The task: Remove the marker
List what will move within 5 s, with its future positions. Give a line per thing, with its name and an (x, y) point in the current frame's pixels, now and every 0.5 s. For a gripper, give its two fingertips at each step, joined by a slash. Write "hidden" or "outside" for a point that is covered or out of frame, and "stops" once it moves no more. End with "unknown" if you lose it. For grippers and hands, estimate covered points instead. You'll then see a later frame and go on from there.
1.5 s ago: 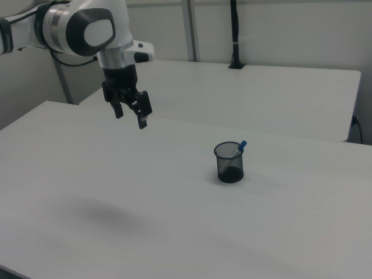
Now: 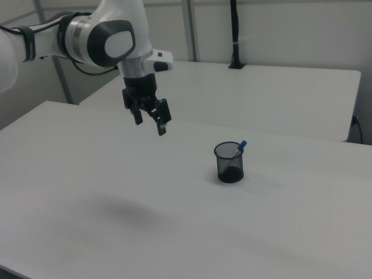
blue and white marker: (233, 157) (233, 157) (233, 157) (233, 157) (233, 157) (234, 157) (235, 158) (237, 159) (239, 154) (242, 117) (196, 131)
gripper: (162, 134)/(141, 124) (185, 120)/(165, 109) (228, 118)/(215, 99) (248, 137)/(238, 122) (249, 144)/(241, 132) (250, 148)/(241, 137) (250, 151)/(245, 145) (249, 149)/(247, 146) (251, 141)/(248, 137) (255, 103)/(252, 100) (218, 114)/(215, 111)

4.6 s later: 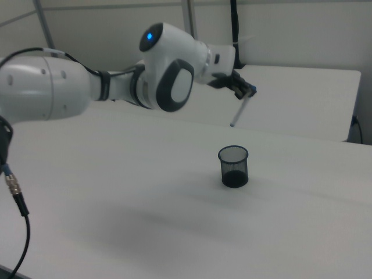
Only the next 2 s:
blue and white marker: (243, 106) (178, 140) (159, 155) (149, 167) (139, 178)
gripper: (253, 92)/(250, 88) (195, 125)/(192, 123) (154, 154)/(150, 153) (153, 171)/(143, 169) (158, 160)/(140, 156)

